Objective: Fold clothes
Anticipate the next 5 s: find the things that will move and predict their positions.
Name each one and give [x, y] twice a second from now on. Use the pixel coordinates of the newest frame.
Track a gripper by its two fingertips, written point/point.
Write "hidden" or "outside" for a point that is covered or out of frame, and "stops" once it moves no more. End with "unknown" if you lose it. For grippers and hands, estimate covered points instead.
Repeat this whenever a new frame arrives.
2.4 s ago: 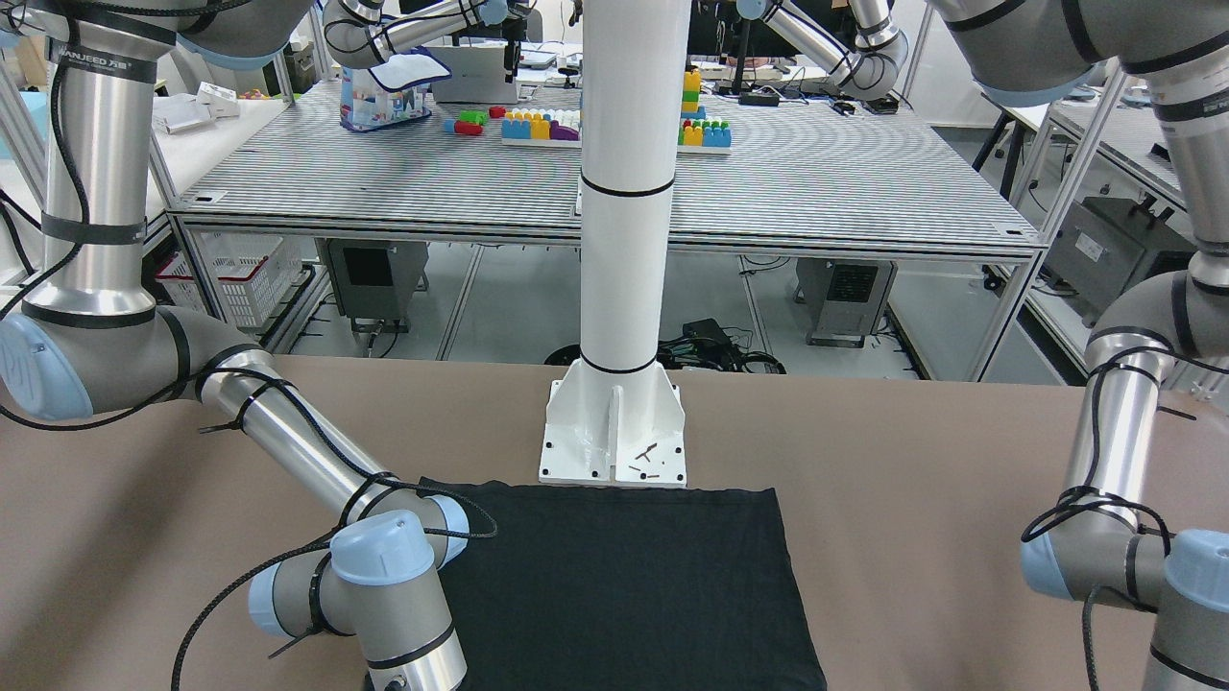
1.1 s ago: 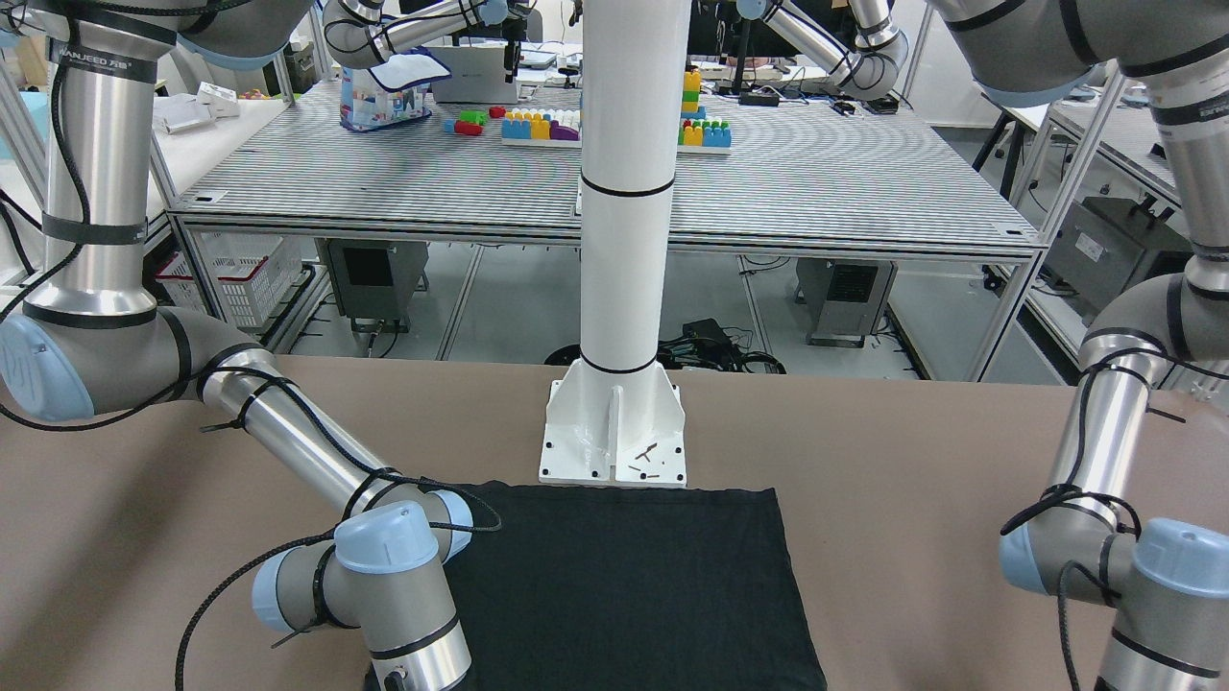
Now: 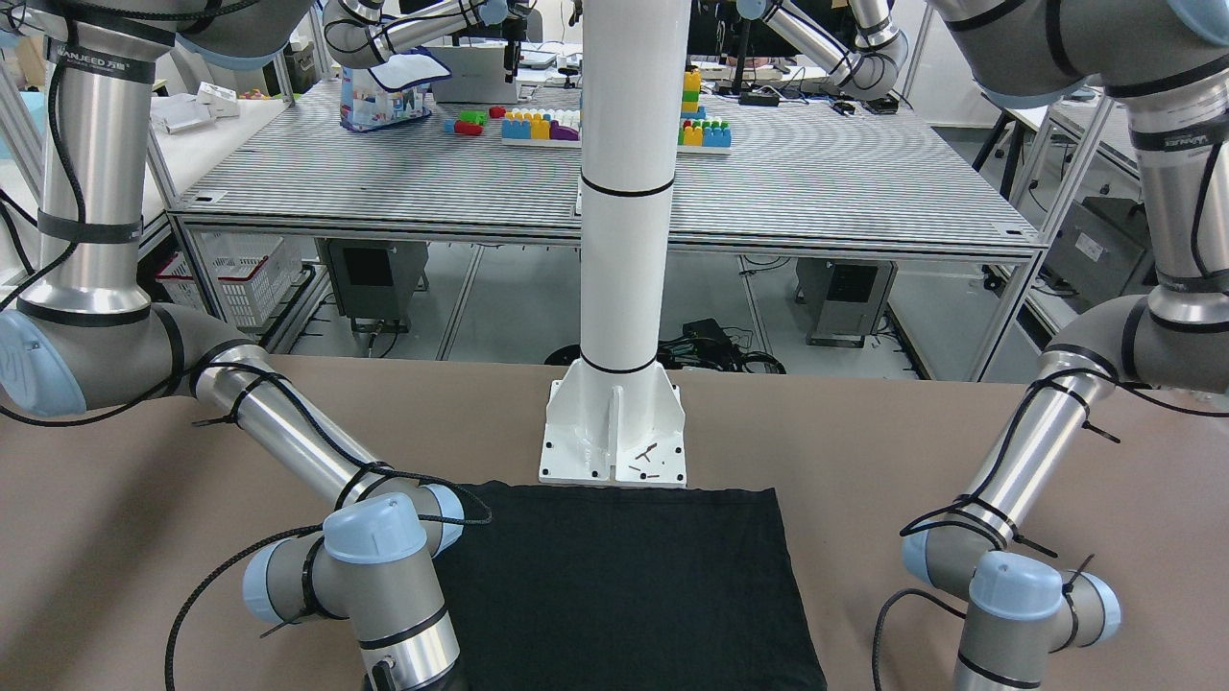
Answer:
left gripper: outside outside outside outside outside outside outside outside outside [464, 660]/[394, 672] [445, 588]/[388, 601]
right gripper: outside outside outside outside outside outside outside outside outside [785, 681]/[853, 681] [808, 649]/[872, 648]

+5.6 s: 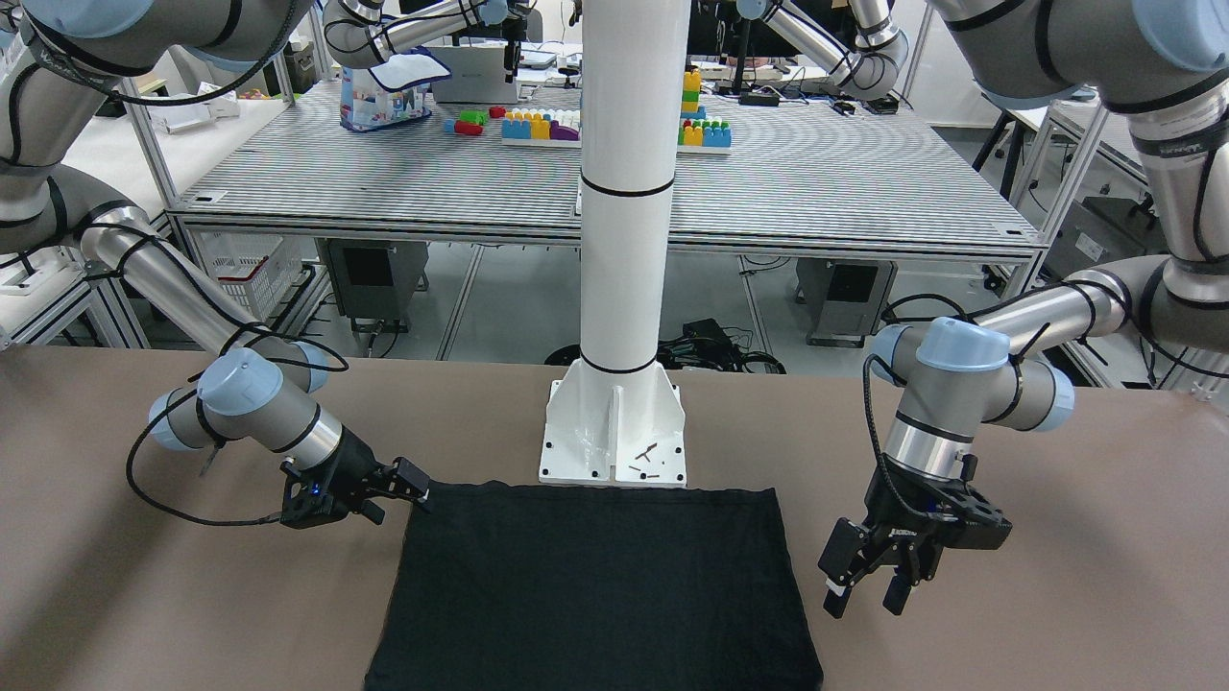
left gripper: [424, 505]/[380, 520] [432, 500]/[395, 512] [439, 496]/[409, 504] [447, 492]/[423, 496] [442, 486]/[434, 488] [442, 490]/[435, 492] stops
right gripper: [833, 612]/[893, 610] [836, 614]/[897, 611] [840, 615]/[900, 612] [843, 616]/[904, 612] [836, 611]/[895, 607] [807, 570]/[863, 570] [778, 529]/[830, 532] [752, 493]/[800, 498] [745, 489]/[791, 494] stops

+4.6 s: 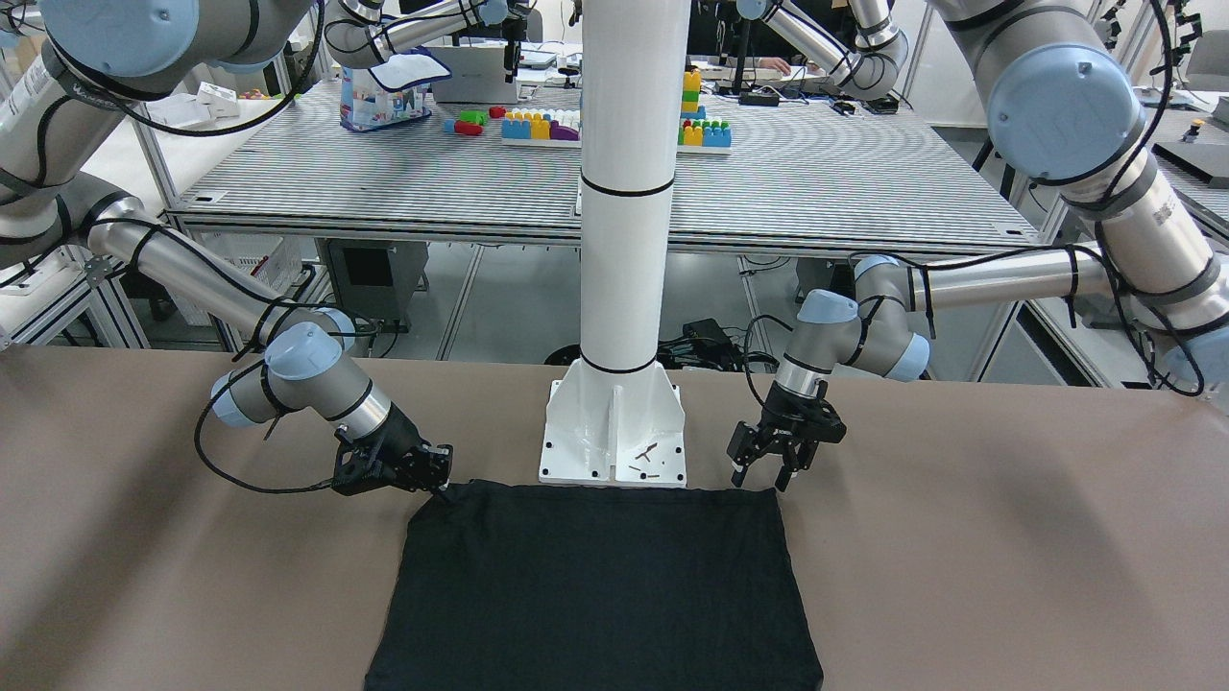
black T-shirt: [595, 593] [595, 593] [595, 593] [595, 593] [595, 593] [602, 590] [604, 570] [604, 559] [603, 556] [602, 567] [600, 594]
left gripper: [447, 495]/[440, 497] [447, 494]/[441, 496] [448, 493]/[442, 495] [449, 493]/[443, 495] [451, 493]/[445, 495] [467, 467]/[461, 470] [483, 404]/[479, 410] [478, 384]/[474, 390] [458, 398]/[454, 404] [436, 431]/[431, 437] [411, 485]/[405, 492]
right gripper: [737, 484]/[780, 488] [739, 484]/[785, 489] [742, 484]/[788, 490] [748, 489]/[775, 491] [756, 493]/[765, 493] [772, 487]/[780, 489] [764, 437]/[771, 440] [755, 414]/[761, 418] [750, 417]/[756, 421] [759, 448]/[766, 452] [785, 511]/[793, 514]

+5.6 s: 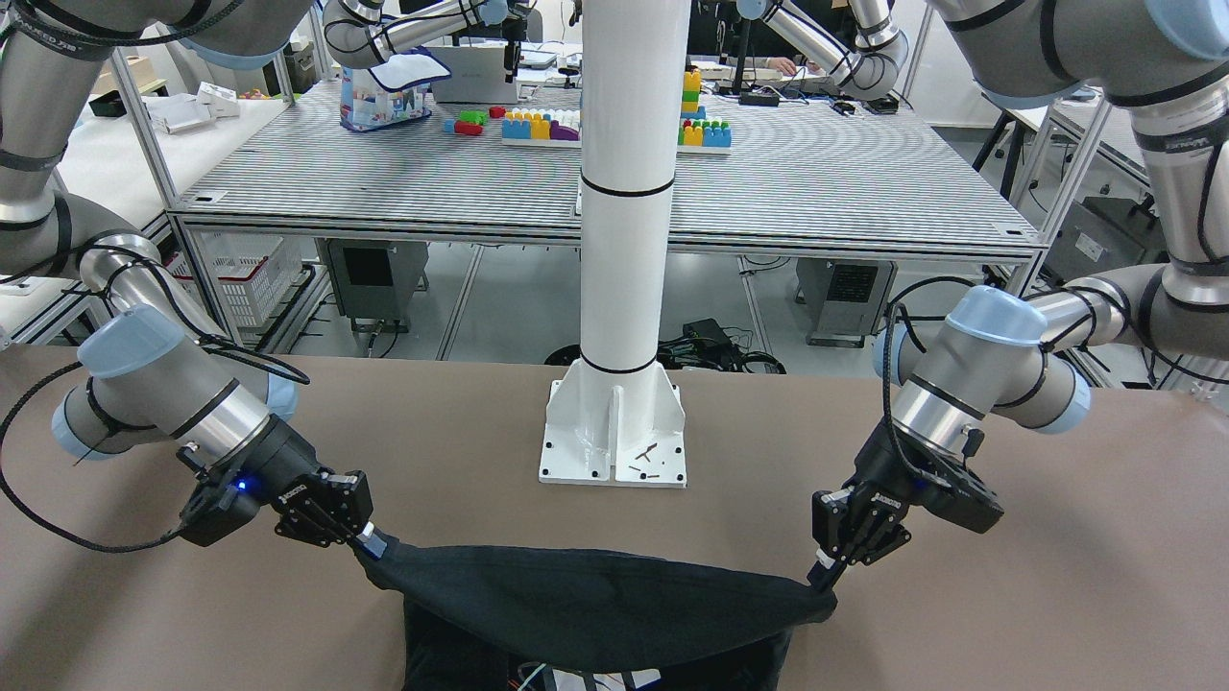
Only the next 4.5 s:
black T-shirt: [597, 624] [588, 636] [579, 648] [577, 653] stops
left gripper: [382, 547]/[374, 555] [341, 602]/[332, 610] [299, 657]/[290, 665] [294, 681]/[284, 687] [309, 687]/[299, 689] [326, 689]/[297, 689] [343, 689]/[289, 689] [369, 671]/[311, 673] [402, 641]/[351, 647] [434, 612]/[392, 620]

